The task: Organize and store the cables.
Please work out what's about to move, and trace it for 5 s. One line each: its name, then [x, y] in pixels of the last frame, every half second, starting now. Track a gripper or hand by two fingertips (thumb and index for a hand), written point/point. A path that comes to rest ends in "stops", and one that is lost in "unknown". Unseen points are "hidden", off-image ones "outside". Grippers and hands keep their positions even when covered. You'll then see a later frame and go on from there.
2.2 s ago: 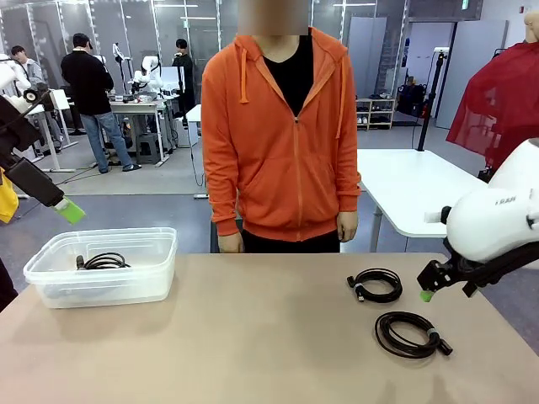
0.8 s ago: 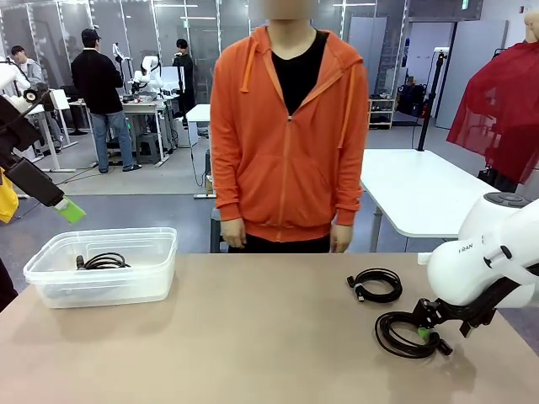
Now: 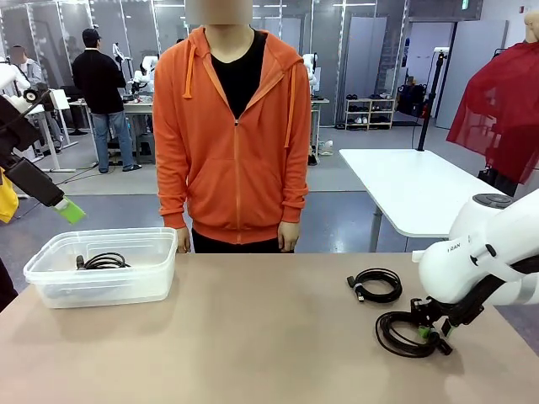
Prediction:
large coiled black cable: [409, 335] [412, 330] [411, 314] [387, 288] [328, 282] [268, 299] [253, 321] [248, 338] stops
hand on the left: [189, 249]/[184, 256] [199, 248]/[194, 254] [214, 246]/[210, 252] [223, 247]/[219, 252] stops
hand on the right: [280, 247]/[285, 252] [288, 247]/[292, 252] [299, 247]/[303, 252] [307, 247]/[311, 252] [312, 247]/[317, 252] [312, 247]/[317, 252] [310, 247]/[315, 252] stops
robot's right gripper: [441, 333]/[430, 333] [438, 330]/[431, 330] [438, 317]/[430, 317] [425, 279]/[417, 279] [359, 282]/[351, 282] [297, 297]/[289, 297] [271, 324]/[264, 324] [281, 330]/[260, 330] [284, 323]/[253, 323] [295, 307]/[254, 307] [326, 270]/[286, 274]

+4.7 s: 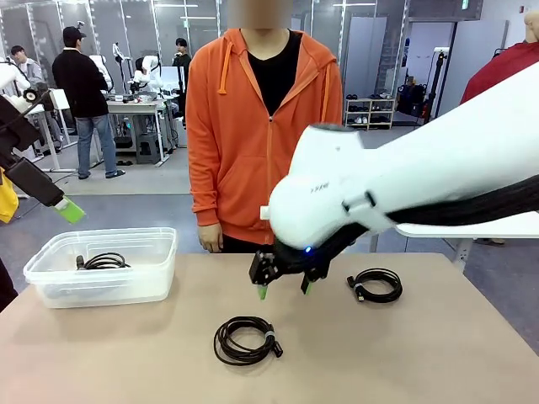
robot's left gripper: [76, 218]/[63, 205] [75, 218]/[63, 205] [75, 218]/[63, 205] [76, 218]/[64, 205] [148, 268]/[129, 254] [214, 292]/[182, 280] [241, 313]/[204, 300] [247, 311]/[211, 298] [247, 314]/[211, 301] [267, 335]/[224, 327] [286, 339]/[244, 334]
robot's right gripper: [301, 293]/[260, 296] [352, 260]/[316, 266] [424, 239]/[395, 245] [449, 234]/[428, 244] [462, 236]/[452, 253] [462, 249]/[456, 269] stops

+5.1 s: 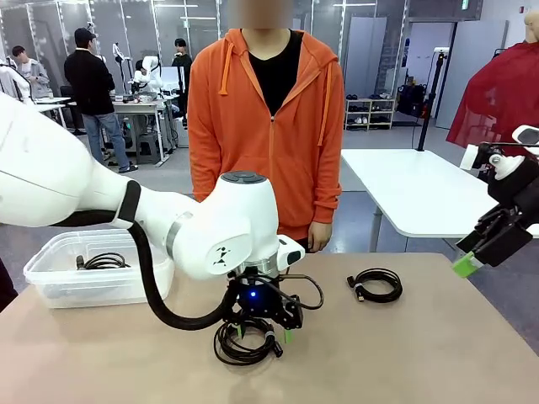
robot's left gripper: [289, 338]/[246, 334] [295, 333]/[254, 330] [294, 336]/[253, 332] [290, 338]/[251, 332] [291, 340]/[253, 335] [288, 338]/[249, 342] [293, 329]/[256, 337] [291, 332]/[258, 338] [282, 337]/[267, 339] [276, 336]/[274, 337] [279, 336]/[272, 337]

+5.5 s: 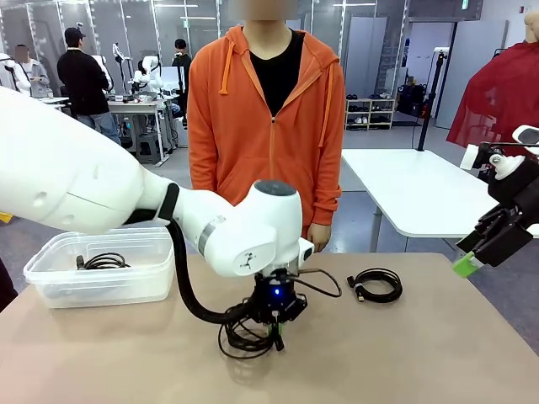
large coiled black cable: [249, 332] [232, 289] [215, 246] [200, 232] [188, 221] [177, 212] [169, 205] [161, 206] [152, 222] [140, 233] [127, 240]
robot's left gripper: [281, 333]/[274, 333] [268, 275]/[261, 274] [251, 248]/[245, 246] [237, 247]/[231, 245] [237, 248]/[231, 245] [199, 217]/[194, 214] [192, 213]/[188, 210] [192, 214]/[188, 211] [177, 231]/[173, 228] [166, 246]/[162, 243] [152, 250]/[148, 248]

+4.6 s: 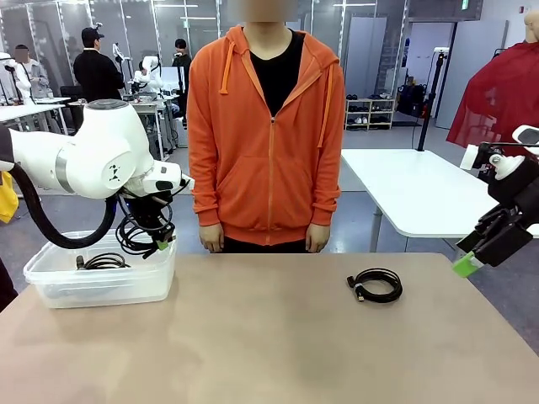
large coiled black cable: [138, 235] [127, 243] [125, 258] [129, 265] [133, 265] stops
robot's left gripper: [163, 246]/[159, 243] [150, 253]/[146, 251] [148, 267]/[139, 264] [154, 265]/[135, 259] [154, 266]/[129, 257] [154, 266]/[128, 258] [154, 267]/[128, 258] [154, 267]/[128, 258] [158, 241]/[132, 235] [141, 196]/[114, 192] [123, 218]/[101, 206]
robot's right gripper: [463, 250]/[458, 272] [463, 250]/[458, 272] [463, 250]/[458, 272] [463, 250]/[458, 272] [463, 250]/[458, 272] [463, 250]/[458, 272] [463, 250]/[458, 272] [463, 250]/[458, 272] [463, 246]/[458, 269] [449, 228]/[427, 240] [417, 228]/[391, 237]

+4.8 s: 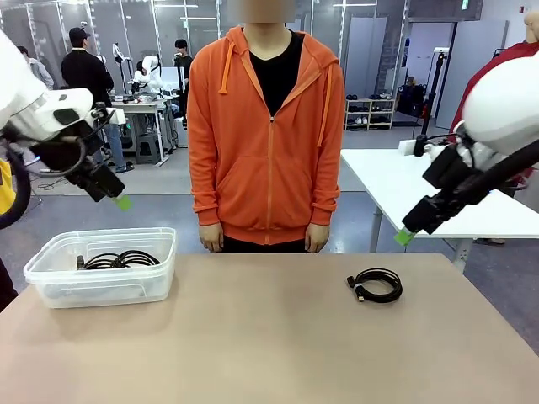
robot's left gripper: [127, 203]/[103, 195] [116, 228]/[96, 215] [83, 241]/[69, 226] [78, 244]/[64, 227] stops
robot's right gripper: [429, 231]/[404, 240] [402, 222]/[376, 231] [392, 232]/[369, 243] [390, 236]/[367, 247] [383, 252]/[359, 261] [369, 270]/[340, 273] [374, 272]/[342, 276] [373, 277]/[341, 280] [375, 280]/[343, 283] [368, 284]/[350, 286] [357, 286]/[355, 287]

